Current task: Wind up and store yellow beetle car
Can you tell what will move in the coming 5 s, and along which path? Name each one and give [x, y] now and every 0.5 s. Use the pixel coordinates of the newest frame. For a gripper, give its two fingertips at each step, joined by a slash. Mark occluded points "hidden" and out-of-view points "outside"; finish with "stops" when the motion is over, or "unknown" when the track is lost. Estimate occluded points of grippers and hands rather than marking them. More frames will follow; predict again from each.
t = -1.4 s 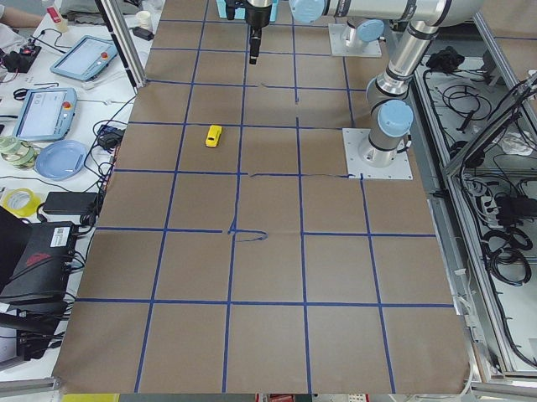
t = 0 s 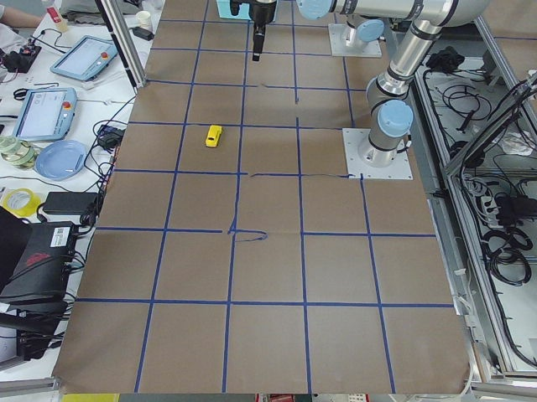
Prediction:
robot's left gripper: [255, 61]/[256, 45] [256, 63]/[256, 46] [255, 64]/[256, 47] [255, 63]/[256, 46] [255, 63]/[256, 46] [255, 64]/[256, 46] [249, 70]/[256, 54] [232, 86]/[250, 74] [211, 104]/[234, 101] [204, 114]/[225, 117] [202, 128]/[223, 131]

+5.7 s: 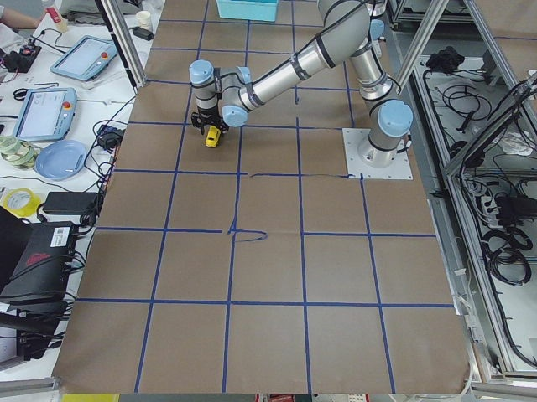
yellow toy beetle car: [214, 136] [214, 136] [214, 136] [213, 136] [213, 140] [213, 146] [213, 154] [215, 149] [218, 141] [221, 130] [229, 82]
robot's left gripper: [204, 133]/[223, 135] [206, 133]/[221, 134] [207, 133]/[221, 135] [210, 134]/[219, 135] [210, 136]/[219, 137] [210, 145]/[220, 145] [209, 153]/[219, 154] [209, 161]/[219, 161] [209, 164]/[220, 164] [205, 162]/[222, 163] [204, 148]/[222, 148]

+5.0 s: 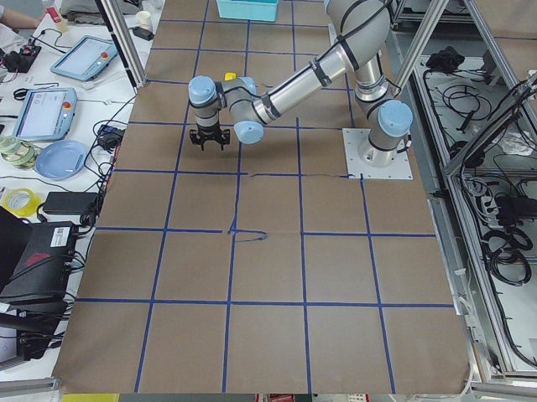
yellow toy beetle car: [229, 81] hidden hidden hidden hidden hidden [239, 25] stops
robot's left gripper: [205, 147]/[222, 147] [213, 106]/[231, 103] [229, 84]/[246, 77] [241, 73]/[255, 62] [247, 72]/[255, 57] [247, 72]/[252, 56] stops
robot's right gripper: outside outside outside outside outside outside outside [253, 7]/outside [252, 15]/[236, 11] [250, 19]/[234, 15] [248, 23]/[232, 19]

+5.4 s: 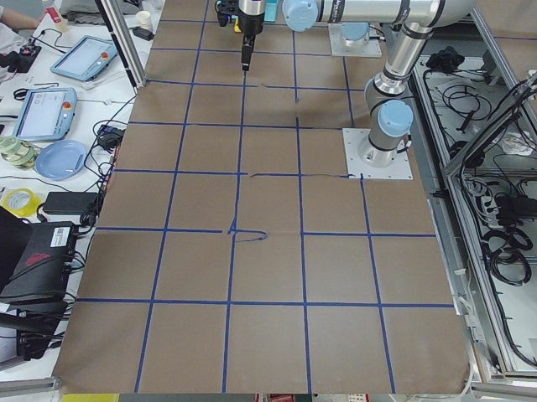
robot's right gripper: [247, 27]/[232, 23] [243, 28]/[235, 26] [240, 27]/[232, 25] [237, 16]/[229, 14] [237, 1]/outside outside outside outside [258, 2]/[250, 1] [259, 3]/[249, 1] outside

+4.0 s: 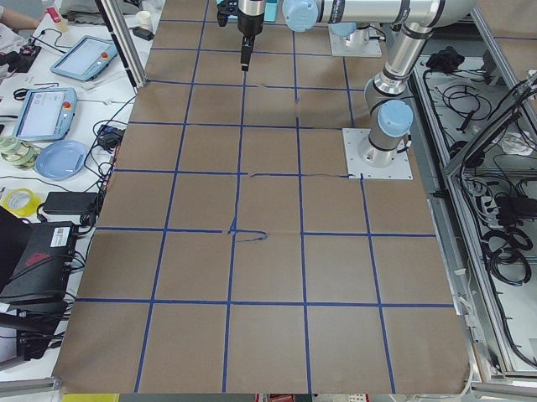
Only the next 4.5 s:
robot's right gripper: [258, 3]/[250, 2] [260, 3]/[249, 1] outside outside outside outside outside outside outside outside

